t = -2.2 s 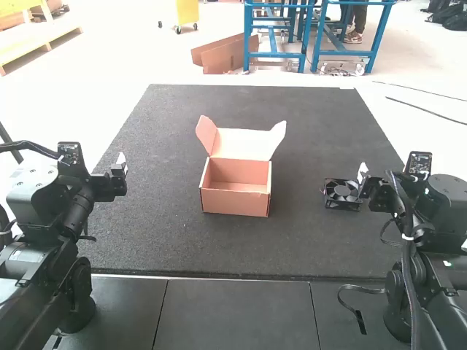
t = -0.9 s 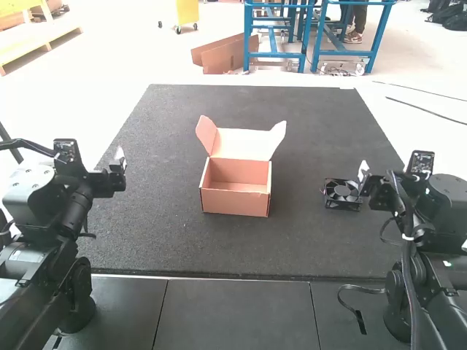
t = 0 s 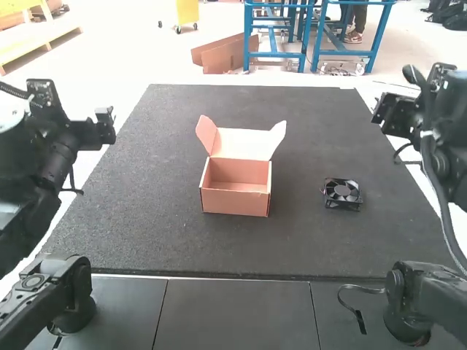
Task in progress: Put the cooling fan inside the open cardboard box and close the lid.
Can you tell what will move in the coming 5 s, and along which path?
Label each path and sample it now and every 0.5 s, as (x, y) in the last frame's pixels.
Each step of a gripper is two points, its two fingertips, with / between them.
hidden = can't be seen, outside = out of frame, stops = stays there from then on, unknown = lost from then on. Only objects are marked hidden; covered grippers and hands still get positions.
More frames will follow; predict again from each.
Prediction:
black cooling fan: (342, 194) (342, 194) (342, 194) (342, 194) (342, 194) (342, 194) (342, 194) (346, 196) (349, 185) (354, 152) (321, 131)
robot's left gripper: (64, 103)/(112, 103) (82, 91)/(126, 95) (91, 110)/(132, 114) (95, 118)/(135, 121) (96, 116)/(137, 118) (97, 116)/(137, 118) (98, 116)/(137, 118) (97, 115)/(137, 117) (96, 114)/(136, 116) (99, 124)/(139, 127) (102, 128)/(141, 130)
robot's right gripper: (379, 101)/(420, 107) (368, 109)/(407, 117) (361, 140)/(398, 148) (364, 161)/(399, 165) (360, 181)/(394, 183) (358, 187)/(390, 189) (356, 193)/(388, 196) (362, 197)/(373, 199) (364, 194)/(364, 194) (379, 153)/(379, 153) (342, 118)/(342, 118)

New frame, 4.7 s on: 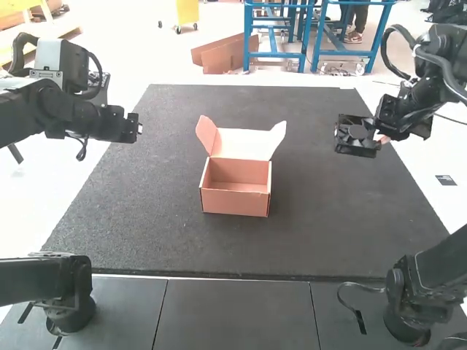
black cooling fan: (357, 136) (296, 127) (261, 132) (242, 147) (239, 164) (239, 187) (238, 194) stops
robot's left gripper: (101, 128)/(140, 131) (101, 125)/(140, 127) (101, 132)/(140, 134) (102, 130)/(140, 131) (102, 130)/(140, 131) (102, 131)/(140, 131) (100, 130)/(139, 130) (102, 131)/(141, 131) (114, 137)/(150, 137) (154, 125)/(186, 127) (162, 122)/(192, 124)
robot's right gripper: (378, 141)/(378, 141) (312, 118)/(312, 118) (284, 136)/(284, 136) (258, 148)/(258, 148) (256, 164)/(256, 164) (257, 180)/(257, 180) (236, 162)/(260, 168) (253, 124)/(282, 128) (278, 128)/(307, 122) (280, 125)/(309, 122) (269, 120)/(297, 120)

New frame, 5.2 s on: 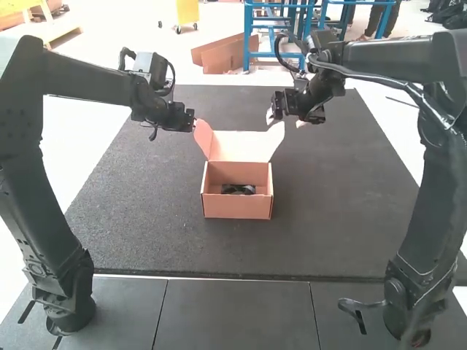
robot's left gripper: (163, 124)/(193, 125) (169, 125)/(198, 125) (172, 124)/(201, 125) (172, 124)/(201, 125) (172, 125)/(201, 126) (172, 125)/(201, 126) (176, 129)/(205, 131) (177, 131)/(206, 132) (173, 125)/(203, 126) (171, 137)/(201, 139) (170, 139)/(201, 140)
robot's right gripper: (270, 121)/(297, 122) (270, 121)/(295, 125) (272, 131)/(285, 134) (275, 131)/(284, 133) (277, 128)/(282, 129) (279, 126)/(280, 126) (277, 126)/(277, 126) (273, 129)/(273, 129) (276, 136)/(276, 136) (271, 140)/(271, 140) (269, 141)/(269, 141)

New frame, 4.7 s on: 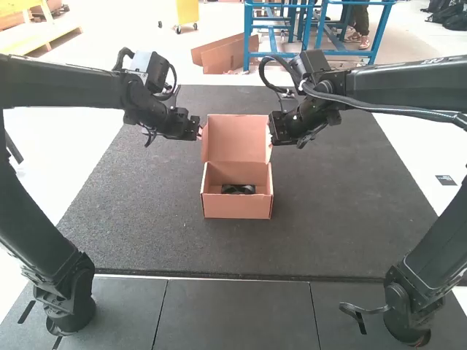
cardboard box with hinged lid: (237, 167) (237, 167) (237, 168) (237, 170) (237, 174) (237, 178) (237, 182) (237, 182) (237, 182) (237, 182) (237, 186)
robot's left gripper: (170, 134)/(201, 135) (171, 141)/(202, 142) (174, 143)/(204, 143) (178, 152)/(207, 153) (174, 160)/(203, 161) (177, 169)/(206, 170) (164, 172)/(195, 176) (138, 120)/(173, 125) (172, 114)/(205, 120) (182, 123)/(214, 130) (198, 138)/(228, 147)
robot's right gripper: (270, 141)/(270, 141) (269, 144)/(269, 144) (271, 150)/(271, 150) (271, 158)/(271, 158) (269, 172)/(269, 172) (271, 187)/(271, 187) (256, 172)/(284, 164) (278, 134)/(308, 125) (297, 140)/(329, 132) (301, 141)/(333, 134) (304, 143)/(336, 136)

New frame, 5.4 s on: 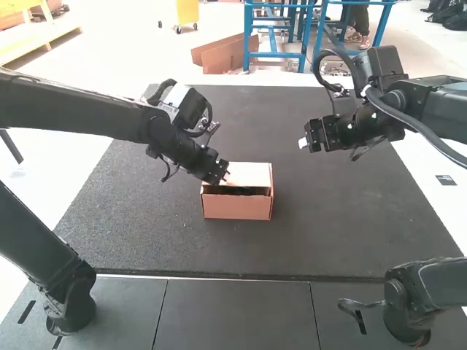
robot's left gripper: (199, 166)/(228, 178) (199, 193)/(226, 209) (198, 195)/(224, 212) (201, 156)/(229, 170) (200, 175)/(227, 191) (186, 127)/(217, 140) (165, 101)/(200, 112) (117, 105)/(159, 119) (103, 126)/(146, 138) (111, 157)/(150, 166) (93, 157)/(135, 163)
robot's right gripper: (303, 145)/(335, 138) (305, 146)/(338, 140) (308, 146)/(340, 140) (308, 152)/(340, 145) (311, 149)/(344, 143) (312, 144)/(345, 139) (322, 114)/(358, 108) (334, 124)/(374, 116) (356, 126)/(401, 118) (357, 157)/(400, 154) (356, 169)/(396, 167)

